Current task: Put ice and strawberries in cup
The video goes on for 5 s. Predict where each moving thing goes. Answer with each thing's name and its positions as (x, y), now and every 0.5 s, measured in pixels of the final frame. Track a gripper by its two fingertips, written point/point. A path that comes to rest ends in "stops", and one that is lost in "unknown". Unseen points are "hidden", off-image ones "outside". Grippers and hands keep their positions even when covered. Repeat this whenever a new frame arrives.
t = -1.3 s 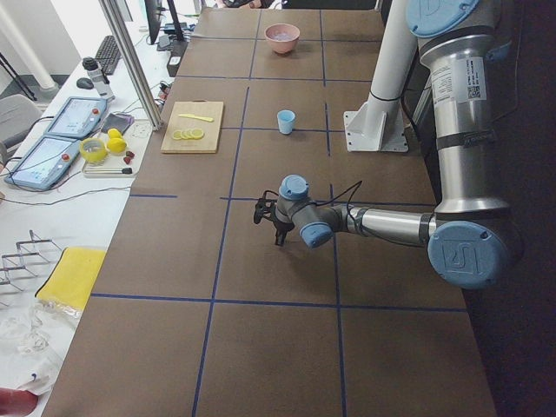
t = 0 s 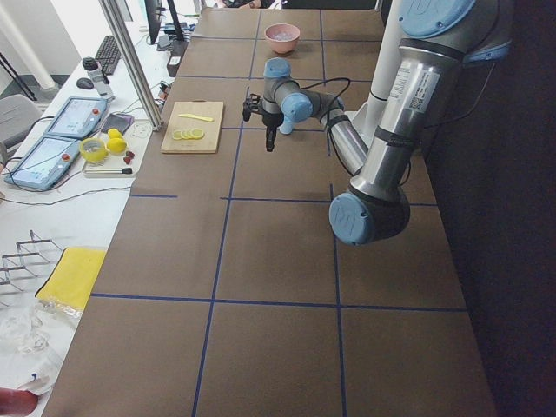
robot's left gripper: (270, 152)/(271, 146) (281, 118)/(280, 112) (286, 113)/(285, 108) (287, 115)/(285, 105) (284, 121)/(285, 108) (261, 146)/(268, 132) (231, 192)/(246, 175) (225, 254)/(239, 228) (242, 293)/(253, 263) (248, 301)/(258, 271) (249, 307)/(258, 276)

